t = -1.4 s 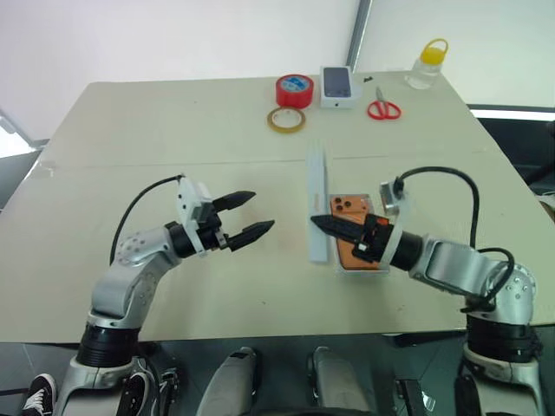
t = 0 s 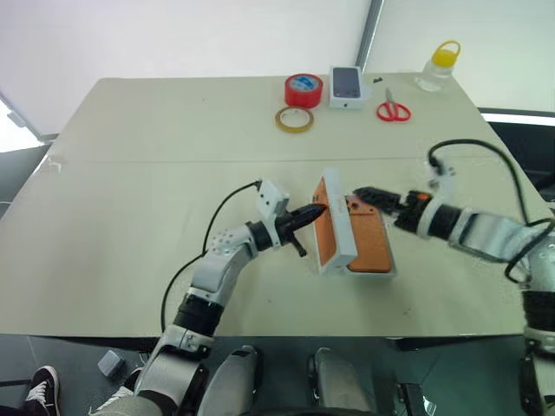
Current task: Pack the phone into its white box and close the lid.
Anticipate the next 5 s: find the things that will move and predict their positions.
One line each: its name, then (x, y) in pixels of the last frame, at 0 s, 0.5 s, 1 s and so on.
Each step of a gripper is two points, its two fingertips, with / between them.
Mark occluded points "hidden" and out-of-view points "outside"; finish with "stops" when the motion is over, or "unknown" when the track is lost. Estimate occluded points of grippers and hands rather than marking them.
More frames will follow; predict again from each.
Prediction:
white box lid with orange phone picture: (335, 222) (340, 222) (344, 223) (343, 226) (362, 229) (370, 233) (373, 236) (372, 237) (368, 238) (366, 238) (363, 237)
left gripper: (326, 205)/(327, 208) (315, 208)/(316, 211) (298, 210)/(299, 213) (312, 214)/(313, 216) (331, 220)/(332, 222) (339, 224)/(340, 227) (336, 221)/(337, 224) (339, 212)/(340, 214) (346, 210)/(349, 213) (305, 200)/(316, 210) (264, 190)/(283, 206)
right gripper: (353, 192)/(356, 191) (381, 193)/(383, 191) (382, 206)/(384, 203) (375, 211)/(378, 209) (386, 211)/(388, 208) (391, 217)/(394, 214) (400, 214)/(402, 211) (395, 225)/(397, 223) (370, 259)/(373, 255) (361, 237)/(369, 227) (351, 214)/(365, 199)

